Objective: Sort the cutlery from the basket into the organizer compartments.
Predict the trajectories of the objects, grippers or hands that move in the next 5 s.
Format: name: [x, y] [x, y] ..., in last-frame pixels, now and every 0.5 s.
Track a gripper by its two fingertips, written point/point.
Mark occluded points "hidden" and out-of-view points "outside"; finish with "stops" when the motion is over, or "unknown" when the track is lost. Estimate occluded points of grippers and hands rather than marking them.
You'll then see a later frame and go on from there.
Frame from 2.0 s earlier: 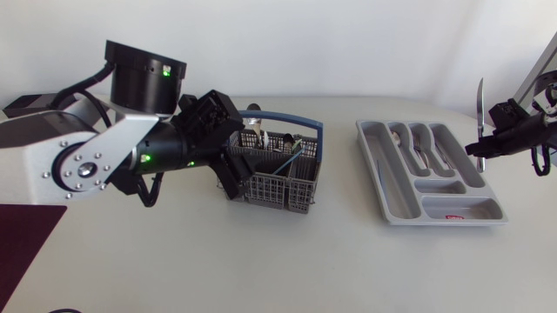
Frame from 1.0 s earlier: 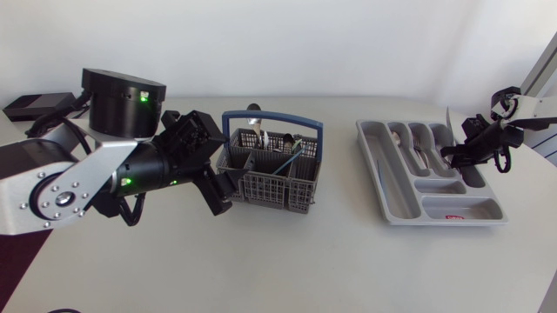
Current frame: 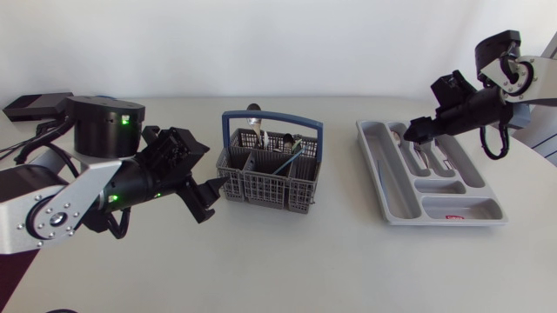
grey cutlery basket with blue handle: [271, 166] [271, 166] [265, 137] [254, 138] [245, 139] [245, 139] [246, 138] [244, 140] [240, 163] [238, 177] [238, 177]
light blue chopstick: [282, 168] [282, 168] [277, 137] [266, 134] [258, 132] [258, 132] [259, 130] [256, 135] [254, 158] [252, 171] [252, 171]
light green plastic spoon: [295, 154] [295, 154] [278, 120] [261, 120] [248, 120] [248, 120] [248, 119] [245, 120] [243, 141] [241, 154] [241, 154]
large metal spoon: [257, 129] [257, 129] [238, 117] [223, 120] [211, 122] [211, 122] [213, 120] [210, 122] [201, 143] [196, 156] [196, 156]
robot's left gripper: [209, 154]/[229, 185] [213, 164]/[228, 186] [231, 164]/[233, 166] [224, 182]/[224, 182] [194, 153]/[194, 153] [201, 128]/[212, 139] [205, 121]/[217, 130] [208, 128]/[220, 136] [194, 162]/[206, 172] [187, 160]/[201, 175] [153, 156]/[160, 161]
robot's right gripper: [402, 140]/[421, 134] [344, 125]/[358, 121] [316, 133]/[317, 133] [317, 139]/[317, 139] [305, 147]/[305, 147] [304, 153]/[304, 153] [301, 153]/[301, 153] [303, 152]/[303, 152] [308, 156]/[308, 156] [311, 166]/[311, 166] [302, 174]/[302, 174]

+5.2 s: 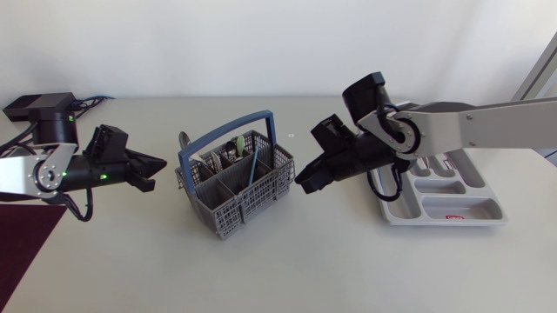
grey cutlery basket with blue handle: [238, 177] [240, 178] [258, 186] [263, 188] [263, 189] [264, 189] [268, 189] [273, 186] [276, 183] stops
light blue chopstick: [252, 171] [257, 172] [279, 182] [284, 185] [285, 186] [282, 185] [265, 178] [255, 174] [258, 175] [256, 170] [256, 170]
light green plastic spoon: [241, 154] [243, 154] [237, 167] [236, 172] [236, 173] [238, 175] [242, 183] [252, 197] [259, 199] [253, 192] [253, 192]
large metal spoon: [196, 156] [199, 159] [224, 192] [235, 201] [240, 203] [246, 204] [264, 207] [298, 203] [309, 192] [300, 193] [300, 193]
robot's left gripper: [166, 167]/[169, 168] [195, 172]/[195, 173] [218, 212]/[218, 212] [216, 205]/[216, 205] [204, 157]/[204, 157] [216, 152]/[216, 153] [224, 166]/[224, 166] [223, 198]/[223, 198] [222, 198]/[223, 199] [219, 185]/[221, 187] [207, 165]/[213, 175]
robot's right gripper: [296, 182]/[296, 182] [286, 185]/[286, 185] [287, 166]/[287, 166] [300, 159]/[300, 159] [323, 190]/[323, 190] [301, 224]/[301, 224] [314, 209]/[314, 209] [322, 177]/[322, 177] [322, 165]/[322, 165] [326, 180]/[326, 180] [334, 180]/[341, 174]

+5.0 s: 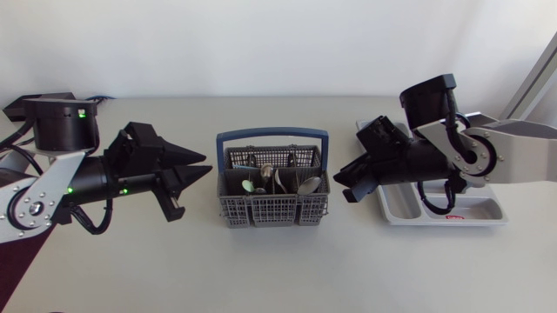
light blue chopstick: [256, 170] [256, 170] [256, 170] [256, 170] [256, 170] [258, 168] [252, 158] [235, 143] [222, 143] [239, 161] [257, 189]
large metal spoon: [300, 193] [300, 193] [300, 193] [300, 193] [299, 192] [302, 188] [305, 182] [305, 182] [305, 182] [305, 182] hidden
robot's left gripper: [207, 165]/[213, 175] [224, 181]/[230, 194] [230, 169]/[236, 182] [234, 166]/[240, 178] [238, 166]/[242, 175] [240, 170]/[241, 171] [239, 166]/[239, 166] [201, 147]/[201, 147] [180, 152]/[180, 152] [204, 171]/[204, 171] [224, 183]/[224, 183]
robot's right gripper: [334, 180]/[341, 174] [335, 187]/[345, 176] [333, 190]/[344, 178] [334, 192]/[345, 180] [334, 194]/[345, 182] [335, 197]/[345, 185] [335, 203]/[345, 190] [334, 204]/[345, 187] [306, 213]/[317, 191] [294, 204]/[303, 183] [272, 208]/[280, 187]

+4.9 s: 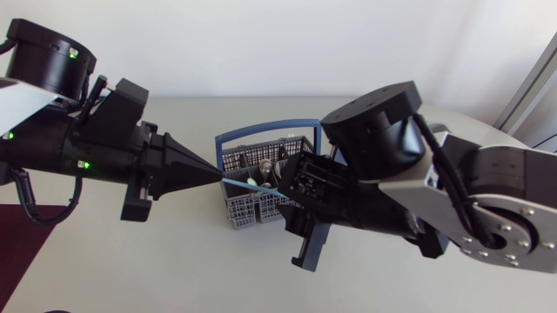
light blue chopstick: [258, 189] [256, 191] [249, 191] [295, 174] [387, 155] [396, 162] [390, 172] [392, 176] [394, 181] stops
light green plastic spoon: [258, 190] [258, 190] [258, 190] [258, 190] [258, 190] [258, 190] [258, 190] [258, 190] [258, 190] [253, 182] [251, 178]
large metal spoon: hidden hidden hidden [305, 182] [305, 182] [305, 182] [306, 182] [306, 181] [306, 181] [296, 181] [291, 182]
robot's left gripper: [222, 185]/[222, 185] [223, 186]/[223, 186] [220, 178]/[220, 179] [176, 57]/[187, 55] [162, 97]/[185, 103] [179, 155]/[200, 166] [192, 173]/[211, 187] [197, 185]/[215, 198] [205, 187]/[222, 200] [202, 171]/[219, 183] [197, 162]/[215, 171]
robot's right gripper: [277, 208]/[285, 187] [261, 203]/[267, 186] [260, 200]/[261, 198] [294, 204]/[294, 203] [394, 153]/[395, 152] [394, 163]/[394, 162] [384, 178]/[388, 178] [371, 154]/[389, 152] [330, 172]/[348, 166] [322, 183]/[339, 176] [325, 173]/[344, 165]

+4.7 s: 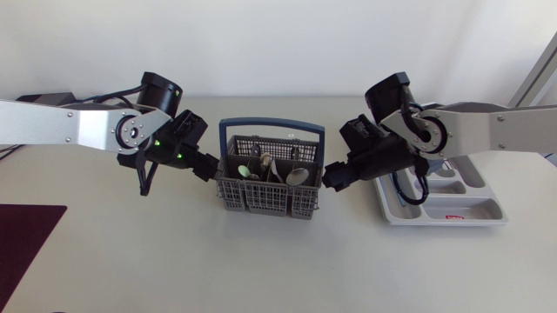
light green plastic spoon: [251, 178] [251, 178] [251, 178] [251, 178] [252, 178] [252, 174] [250, 161] [238, 141] [249, 153] [293, 194] [318, 223]
robot's left gripper: [201, 164]/[219, 175] [204, 151]/[223, 156] [227, 173]/[244, 174] [235, 175]/[249, 175] [242, 179]/[250, 179] [249, 179]/[250, 179] [247, 158]/[247, 158] [226, 131]/[226, 131] [234, 144]/[234, 145] [287, 201]/[287, 201] [306, 233]/[306, 233]
robot's right gripper: [321, 183]/[339, 176] [328, 172]/[347, 165] [336, 171]/[355, 164] [337, 173]/[356, 166] [339, 175]/[358, 168] [340, 176]/[358, 168] [340, 177]/[359, 168] [344, 171]/[362, 160] [335, 171]/[352, 149] [336, 226]/[344, 196] [320, 245]/[324, 216]

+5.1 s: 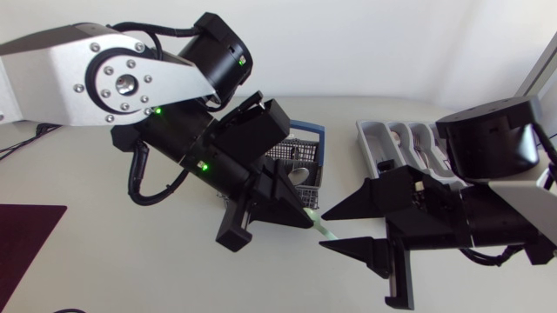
light green plastic spoon: [323, 229] [324, 236] [357, 226] [398, 211] [439, 197] [448, 200] [448, 207] [449, 214] stops
robot's left gripper: [309, 234]/[309, 234] [311, 237]/[311, 237] [329, 172]/[337, 191] [280, 99]/[302, 112] [265, 143]/[282, 164] [267, 149]/[282, 172] [268, 149]/[283, 172] [276, 149]/[291, 176] [284, 163]/[294, 189] [293, 171]/[299, 190] [299, 184]/[300, 186]
robot's right gripper: [318, 248]/[321, 221] [320, 241]/[320, 237] [324, 255]/[324, 255] [379, 220]/[379, 220] [436, 196]/[436, 196] [450, 209]/[450, 209] [455, 213]/[457, 209] [460, 219]/[469, 191] [444, 214]/[462, 181] [427, 217]/[444, 183] [421, 218]/[437, 182]

